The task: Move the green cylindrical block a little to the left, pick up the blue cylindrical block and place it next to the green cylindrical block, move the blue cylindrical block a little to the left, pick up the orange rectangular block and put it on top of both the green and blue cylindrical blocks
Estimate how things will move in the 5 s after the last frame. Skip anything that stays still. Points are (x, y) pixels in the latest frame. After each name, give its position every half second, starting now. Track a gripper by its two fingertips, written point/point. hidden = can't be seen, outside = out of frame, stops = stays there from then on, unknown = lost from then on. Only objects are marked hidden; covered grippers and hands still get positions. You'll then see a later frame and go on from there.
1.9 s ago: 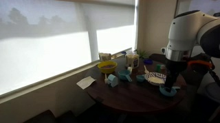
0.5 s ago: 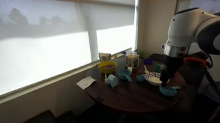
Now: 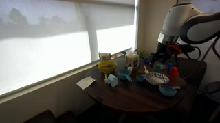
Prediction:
gripper: (162, 64)/(151, 67) (161, 64)/(150, 65) (162, 64)/(151, 65) (164, 62)/(154, 64) (165, 62)/(155, 64) (163, 63)/(154, 65) (160, 66)/(154, 68) (158, 68)/(155, 68) (156, 68)/(154, 69) (157, 67)/(154, 69) (165, 57)/(158, 60)

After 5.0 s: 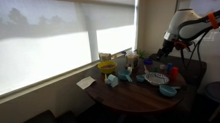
blue cylindrical block: (169, 67) (169, 67) (169, 67) (169, 67) (169, 67) (169, 67) (168, 66) (162, 61) (161, 64) (161, 66) (161, 67)
gripper: (165, 57)/(158, 60) (174, 54)/(165, 57) (176, 56)/(167, 59) (179, 60)/(169, 63) (177, 63)/(168, 65) (174, 65)/(168, 66) (170, 64)/(167, 64) (165, 59)/(162, 60) (164, 62)/(161, 62) (164, 64)/(161, 64) (164, 65)/(161, 66)

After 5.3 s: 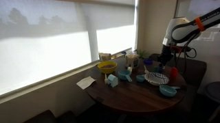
gripper: (164, 66)/(161, 66) (164, 66)/(161, 67) (167, 65)/(159, 66) (168, 64)/(159, 65) (167, 65)/(158, 65) (166, 66)/(158, 65) (166, 66)/(158, 66) (164, 67)/(157, 66) stops

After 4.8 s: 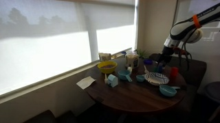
gripper: (163, 67)/(157, 67) (163, 67)/(156, 68) (162, 67)/(156, 68) (162, 68)/(156, 68) (162, 67)/(156, 68) (161, 68)/(156, 68) (161, 68)/(155, 68) (160, 67)/(155, 67) (163, 61)/(157, 62) (175, 58)/(169, 61) (180, 62)/(172, 65)

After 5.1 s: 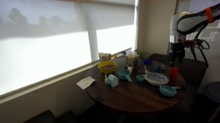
orange rectangular block: (174, 72) (174, 72) (174, 72) (173, 65) (169, 58) (165, 60) (162, 61) (160, 62) stops
gripper: (180, 63)/(173, 66) (181, 67)/(174, 70) (177, 69)/(173, 70) (175, 64)/(172, 65) (171, 55)/(169, 56) (166, 58)/(164, 58) (164, 59)/(161, 59) (161, 59)/(159, 60) stops

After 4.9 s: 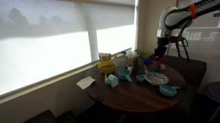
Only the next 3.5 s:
gripper: (160, 60)/(158, 61) (160, 60)/(158, 61) (160, 60)/(158, 61) (160, 60)/(158, 61) (161, 59)/(157, 61) (162, 54)/(156, 57) (165, 47)/(159, 49) (173, 42)/(166, 43)

